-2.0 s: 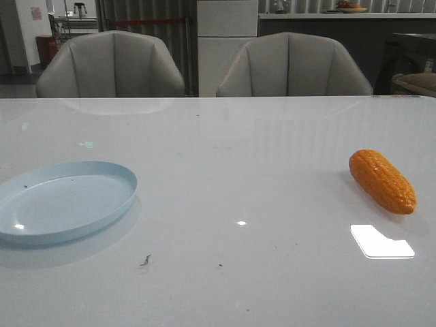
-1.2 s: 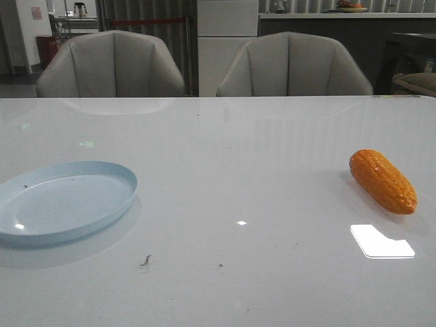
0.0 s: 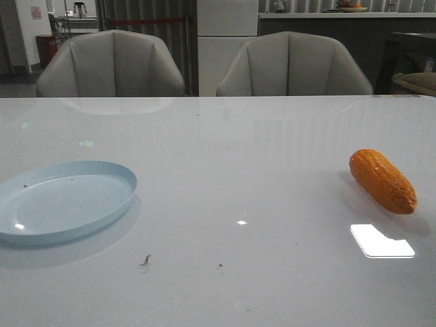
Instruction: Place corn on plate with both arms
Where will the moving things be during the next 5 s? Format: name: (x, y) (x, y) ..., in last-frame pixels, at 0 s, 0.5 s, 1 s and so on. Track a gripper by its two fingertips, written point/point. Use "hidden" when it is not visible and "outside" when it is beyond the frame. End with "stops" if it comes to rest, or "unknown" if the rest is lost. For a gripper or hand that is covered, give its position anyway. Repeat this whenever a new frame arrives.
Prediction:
light blue plate: (61, 202) (61, 202) (61, 202) (61, 202) (60, 202) (58, 194) (109, 80) (194, 128) (203, 199) (204, 207) (204, 207)
robot's left gripper: outside outside outside outside/(2, 188) outside/(13, 212) outside/(5, 204) (54, 83)/(62, 80) (140, 127)/(147, 125) (150, 193)/(158, 192) (156, 158)/(179, 155) (116, 1)/outside

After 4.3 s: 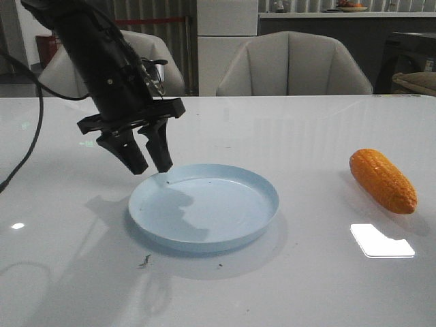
orange corn cob: (383, 181) (383, 181) (383, 181) (383, 181) (383, 181) (383, 181) (384, 181) (368, 166) (287, 94) (204, 139) (206, 168)
robot's left gripper: (149, 184)/(170, 182) (152, 73)/(174, 68) outside outside outside outside outside outside outside outside outside
robot's right gripper: outside outside outside outside outside (392, 102)/(428, 107) (373, 150)/(408, 156) (365, 155)/(398, 160) (282, 54)/(310, 57) (178, 125)/(208, 125) (183, 167)/(214, 163)

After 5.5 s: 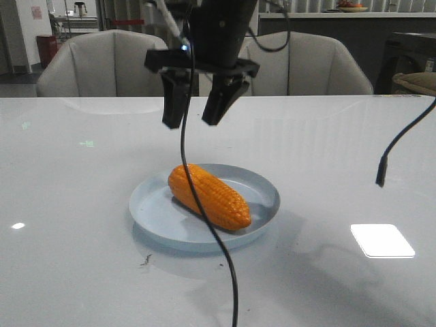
robot's right gripper: (180, 93)/(213, 94) outside outside stops

